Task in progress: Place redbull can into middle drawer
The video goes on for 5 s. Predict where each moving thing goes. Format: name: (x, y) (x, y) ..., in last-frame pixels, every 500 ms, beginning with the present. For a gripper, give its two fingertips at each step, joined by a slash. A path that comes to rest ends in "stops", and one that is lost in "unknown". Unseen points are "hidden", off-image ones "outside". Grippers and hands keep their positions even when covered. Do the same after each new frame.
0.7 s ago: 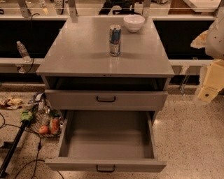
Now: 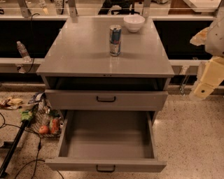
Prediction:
blue and silver Red Bull can: (115, 40) (115, 40) (115, 40) (115, 40) (115, 40) (115, 40) (115, 40) (116, 42) (117, 43) (117, 50) (111, 67)
robot gripper: (195, 97)/(191, 42) (157, 72)/(167, 31) (134, 56)/(147, 27) (118, 44)/(131, 24) (108, 39)/(121, 24) (105, 37)/(115, 25) (105, 35)/(111, 27) (107, 38)/(112, 30) (109, 40)/(113, 33) (109, 47)/(115, 40) (102, 64)/(108, 57)

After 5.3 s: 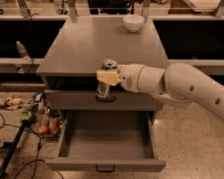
blue and silver Red Bull can: (106, 78) (104, 87) (102, 96) (108, 106) (114, 115) (117, 125) (118, 128) (116, 135) (115, 138) stops
robot gripper: (97, 74)/(104, 67) (95, 84)/(102, 76) (93, 93)/(100, 86) (100, 104)/(106, 95) (107, 115)/(112, 105) (110, 126)/(114, 116) (110, 129)/(115, 119) (110, 137)/(113, 127) (109, 141)/(112, 131) (107, 143)/(111, 132) (109, 146)/(114, 130)

